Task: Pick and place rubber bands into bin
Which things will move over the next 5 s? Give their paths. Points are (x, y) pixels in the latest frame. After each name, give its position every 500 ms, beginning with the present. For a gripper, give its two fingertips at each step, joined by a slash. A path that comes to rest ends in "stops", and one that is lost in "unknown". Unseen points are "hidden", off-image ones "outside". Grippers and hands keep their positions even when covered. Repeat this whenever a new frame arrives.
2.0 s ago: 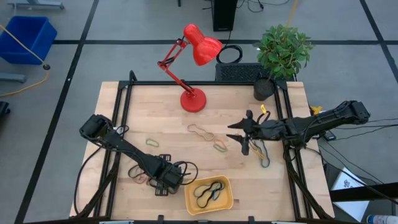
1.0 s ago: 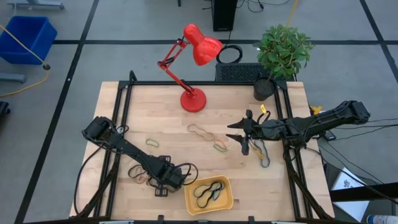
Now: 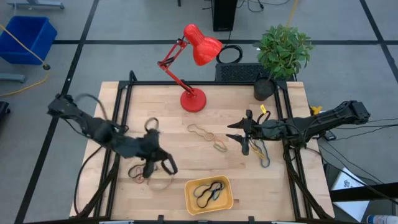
wide black rubber band: (169, 164) (182, 169) (206, 188) (208, 191) (210, 195) stops
robot's left gripper: (172, 156)/(172, 157) (189, 160)/(189, 160) (212, 183)/(212, 183) (214, 192)/(214, 192) (213, 193)/(213, 194) (213, 192)/(213, 194) (213, 191)/(213, 194) (214, 189)/(214, 194) (213, 191)/(213, 196) (213, 186)/(213, 191) (201, 171)/(201, 177)

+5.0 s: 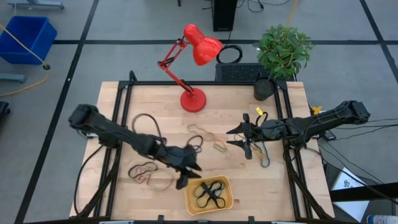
beige rubber band: (160, 180) (160, 180) (160, 180) (160, 180) (160, 180) (160, 180) (159, 179) (163, 174) (185, 152) (195, 164) (205, 176)
robot's left gripper: (201, 171)/(201, 177) (181, 160)/(181, 167) (177, 161)/(176, 168) (165, 159)/(164, 166) (166, 164)/(165, 170) (165, 167)/(164, 173) (166, 171)/(166, 172) (169, 170)/(169, 170) (177, 156)/(177, 156) (185, 155)/(185, 155) (205, 172)/(205, 172)

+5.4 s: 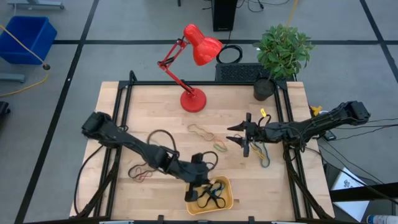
beige rubber band: (213, 185) (212, 190) (210, 194) stops
robot's left gripper: (210, 184)/(210, 184) (209, 194)/(209, 195) (204, 193)/(205, 195) (204, 192)/(205, 196) (194, 187)/(194, 191) (161, 167)/(162, 171) (156, 181)/(157, 185) (143, 181)/(146, 183) (139, 179)/(142, 180) (136, 176)/(140, 177) (138, 177)/(139, 177)

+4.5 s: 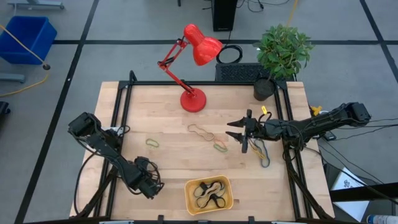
thin red rubber band: hidden hidden hidden (164, 161) (186, 165) (207, 169) (215, 180) (216, 189) (215, 191) stops
robot's left gripper: (136, 176)/(140, 177) (138, 177)/(139, 177) (140, 180)/(141, 180) (149, 166)/(149, 167) (182, 162)/(182, 163) (212, 171)/(212, 171) (220, 187)/(220, 187) (216, 193)/(216, 194) (214, 194)/(215, 195) (214, 194)/(215, 196) (209, 189)/(210, 197)

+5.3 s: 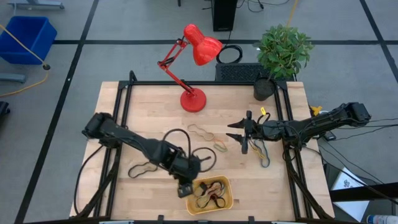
narrow black rubber band: (142, 170) (142, 170) (142, 170) (142, 170) (142, 170) (142, 170) (152, 166) (163, 162) (174, 159) (184, 161) (200, 187)
robot's left gripper: (189, 177)/(191, 185) (164, 157)/(165, 165) (156, 160)/(156, 168) (151, 161)/(151, 169) (148, 159)/(149, 166) (150, 159)/(151, 165) (151, 162)/(151, 162) (157, 163)/(157, 163) (176, 155)/(176, 155) (187, 159)/(187, 160) (205, 180)/(205, 180)

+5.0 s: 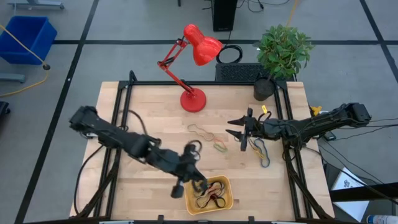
narrow black rubber band: (200, 186) (211, 196) stops
robot's left gripper: (205, 179)/(205, 179) (211, 193)/(211, 194) (211, 190)/(212, 191) (213, 190)/(213, 191) (211, 189)/(211, 195) (207, 170)/(206, 178) (186, 143)/(184, 152) (169, 136)/(169, 144) (162, 139)/(163, 145) (154, 137)/(156, 143) (152, 138)/(153, 144)

